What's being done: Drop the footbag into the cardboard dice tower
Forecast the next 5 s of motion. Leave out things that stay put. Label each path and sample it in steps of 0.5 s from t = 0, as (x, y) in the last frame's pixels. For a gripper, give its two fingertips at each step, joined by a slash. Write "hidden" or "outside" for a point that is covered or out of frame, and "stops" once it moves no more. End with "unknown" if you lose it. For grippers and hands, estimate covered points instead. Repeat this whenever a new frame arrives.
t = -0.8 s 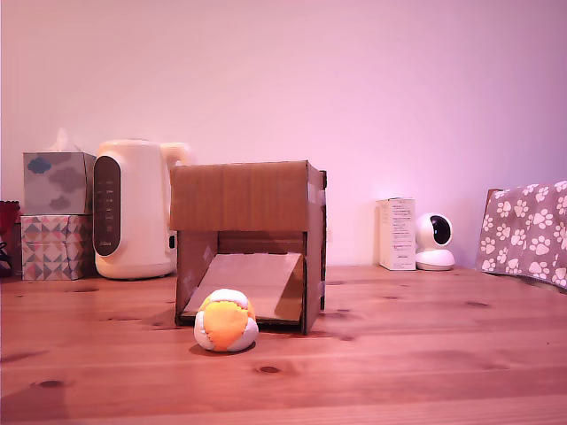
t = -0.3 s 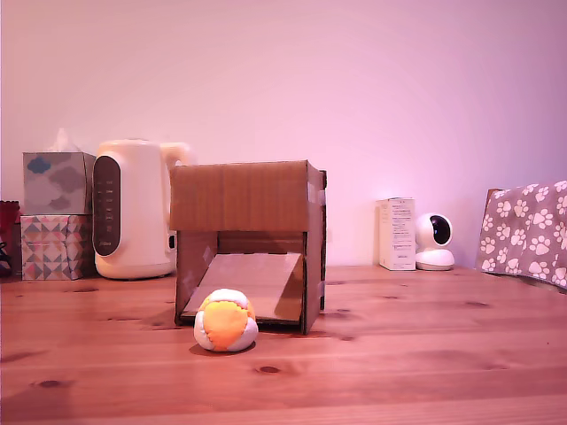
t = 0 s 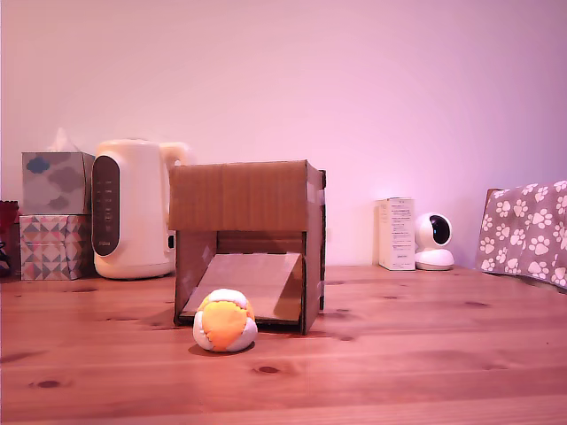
orange and white footbag: (226, 321) (226, 321) (226, 321) (226, 321) (226, 321) (226, 321) (226, 321) (225, 320) (214, 289) (198, 182) (208, 106)
black robot gripper: outside outside outside (160, 236)/(153, 243) (192, 248)/(156, 257) (226, 265)/(173, 273) (250, 299)/(199, 303) (248, 327)/(214, 327) (231, 292)/(214, 292) (214, 177)/(198, 183) (223, 101)/(207, 110)

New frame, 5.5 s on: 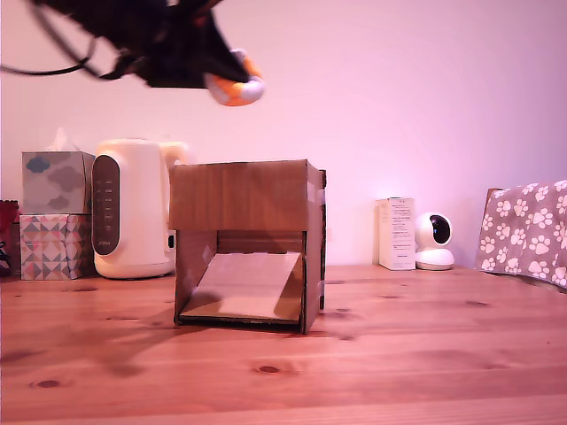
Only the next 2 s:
orange and white footbag: (235, 78) (257, 130) (255, 276) (239, 317) (239, 317)
black robot gripper: (248, 79)/(232, 88) (269, 131)/(252, 135) (289, 129)/(252, 142) (251, 95)/(242, 100) (218, 89)/(213, 96)

